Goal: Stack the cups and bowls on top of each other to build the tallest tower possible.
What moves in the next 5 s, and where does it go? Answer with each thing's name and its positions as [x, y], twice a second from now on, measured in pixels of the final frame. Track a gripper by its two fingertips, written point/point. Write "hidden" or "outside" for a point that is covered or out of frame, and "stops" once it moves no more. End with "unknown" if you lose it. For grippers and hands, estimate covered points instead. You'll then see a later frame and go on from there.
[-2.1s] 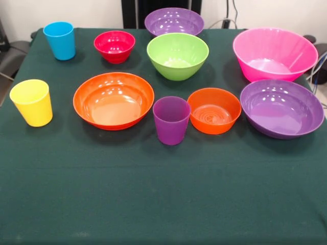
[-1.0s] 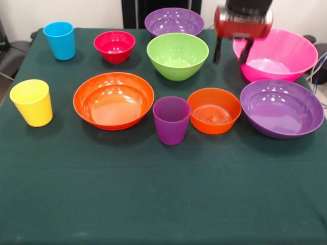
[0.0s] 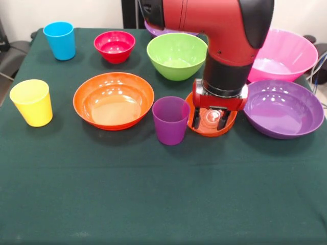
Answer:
small orange bowl: [211, 113] [212, 114] [211, 115] [209, 117] [211, 120] [213, 124] [213, 131] [214, 142] [216, 154] [218, 164] [219, 170]
purple cup: [171, 120] [170, 121] [170, 121] [170, 122] [169, 123] [169, 123] [168, 125] stops
robot gripper: [195, 128]/[220, 129] [198, 125]/[222, 128] [194, 125]/[218, 129] [194, 127]/[218, 131] [197, 132]/[221, 136] [199, 137]/[223, 140] [199, 144]/[223, 148] [200, 156]/[224, 161] [201, 170]/[227, 174] [203, 181]/[229, 186] [203, 188]/[229, 193]

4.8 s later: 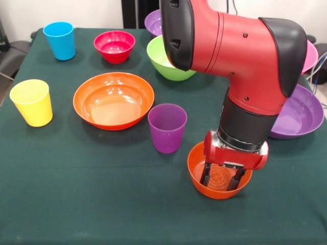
small orange bowl: [220, 168] [217, 172] [212, 178] [207, 180] [200, 174] [190, 164] [183, 161] [183, 162] [182, 163] [177, 166] [176, 169]
purple cup: [168, 128] [168, 128] [168, 128] [168, 128] [167, 127] [165, 125] [161, 121] stops
robot gripper: [204, 186]/[230, 191] [201, 190]/[228, 195] [193, 195]/[222, 201] [189, 198]/[217, 204] [181, 191]/[210, 197] [172, 180]/[200, 185] [166, 177]/[193, 181] [166, 178]/[193, 182] [165, 179]/[192, 183] [160, 183]/[188, 187] [159, 186]/[187, 190]

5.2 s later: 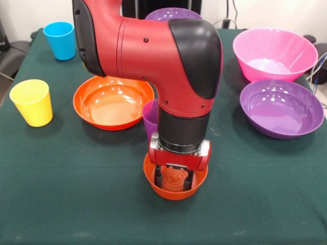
small orange bowl: [176, 170] [175, 173] [175, 172] [175, 172] [176, 167] [176, 164] [177, 164] [176, 171] [175, 182] [174, 188] [174, 188]
robot gripper: [158, 188]/[187, 191] [158, 190]/[186, 194] [158, 190]/[187, 194] [158, 190]/[187, 193] [160, 184]/[189, 187] [163, 176]/[190, 179] [163, 172]/[190, 176] [162, 180]/[190, 183] [161, 191]/[190, 194] [160, 197]/[190, 201] [160, 196]/[190, 200]

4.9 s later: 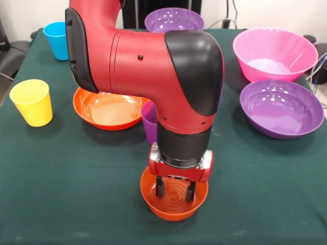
robot gripper: [160, 197]/[190, 201] [162, 193]/[192, 198] [165, 181]/[195, 186] [167, 166]/[199, 170] [169, 144]/[202, 148] [166, 121]/[201, 125] [144, 97]/[178, 101] [130, 77]/[163, 82] [132, 57]/[163, 62] [134, 56]/[164, 61] [135, 66]/[165, 70]

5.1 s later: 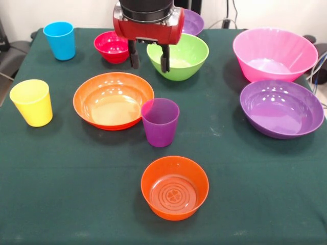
robot gripper: [135, 68]/[166, 72] [137, 68]/[167, 72] [139, 66]/[168, 69] [145, 60]/[175, 63] [160, 47]/[189, 49] [180, 38]/[209, 39] [189, 38]/[217, 38] [188, 30]/[214, 30] [172, 23]/[198, 24] [154, 22]/[179, 24] [149, 22]/[174, 25]

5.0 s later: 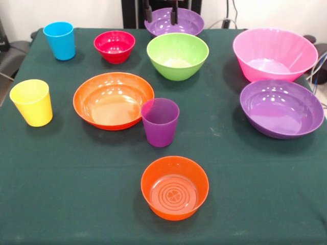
robot gripper: [149, 22]/[174, 25] [144, 25]/[168, 28] [132, 32]/[155, 34] [123, 39]/[145, 41] [119, 46]/[141, 47] [118, 53]/[140, 54] [118, 57]/[140, 58] [107, 55]/[129, 56] [95, 43]/[117, 44] [98, 38]/[120, 39] [108, 39]/[130, 40]

